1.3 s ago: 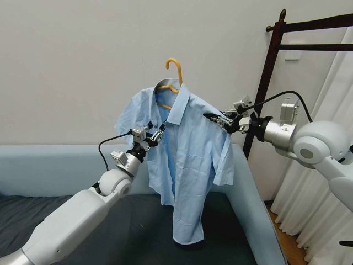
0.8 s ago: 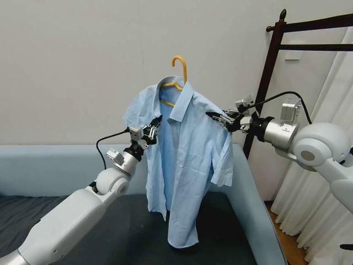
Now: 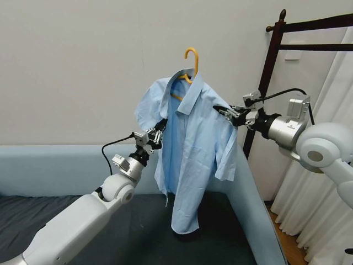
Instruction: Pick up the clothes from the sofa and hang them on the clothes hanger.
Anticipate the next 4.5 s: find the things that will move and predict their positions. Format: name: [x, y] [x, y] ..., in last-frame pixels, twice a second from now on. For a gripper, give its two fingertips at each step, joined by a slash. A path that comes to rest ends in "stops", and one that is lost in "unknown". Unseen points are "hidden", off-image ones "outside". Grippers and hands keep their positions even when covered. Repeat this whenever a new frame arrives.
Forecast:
light blue shirt: [190, 139] [216, 130] [263, 107] [288, 135] [289, 130] [290, 126] [290, 127] [287, 132] [284, 136] [286, 131]
yellow clothes hanger: [192, 88] [227, 72] [279, 43] [303, 71] [304, 72] [304, 72] [305, 74] [303, 75] stops
robot's left gripper: [164, 121]/[166, 121] [125, 147]/[138, 150] [101, 168]/[122, 170] [102, 165]/[123, 167] [98, 167]/[119, 169] [101, 167]/[122, 169] [101, 167]/[122, 170] [88, 173]/[109, 170] [80, 194]/[105, 188] [88, 210]/[115, 204]
robot's right gripper: [218, 105]/[217, 105] [256, 85]/[254, 86] [306, 59]/[303, 60] [331, 82]/[328, 83] [310, 89]/[307, 89] [319, 84]/[317, 84] [313, 93]/[311, 93] [315, 85]/[298, 87] [286, 151]/[259, 152] [278, 184]/[251, 185]

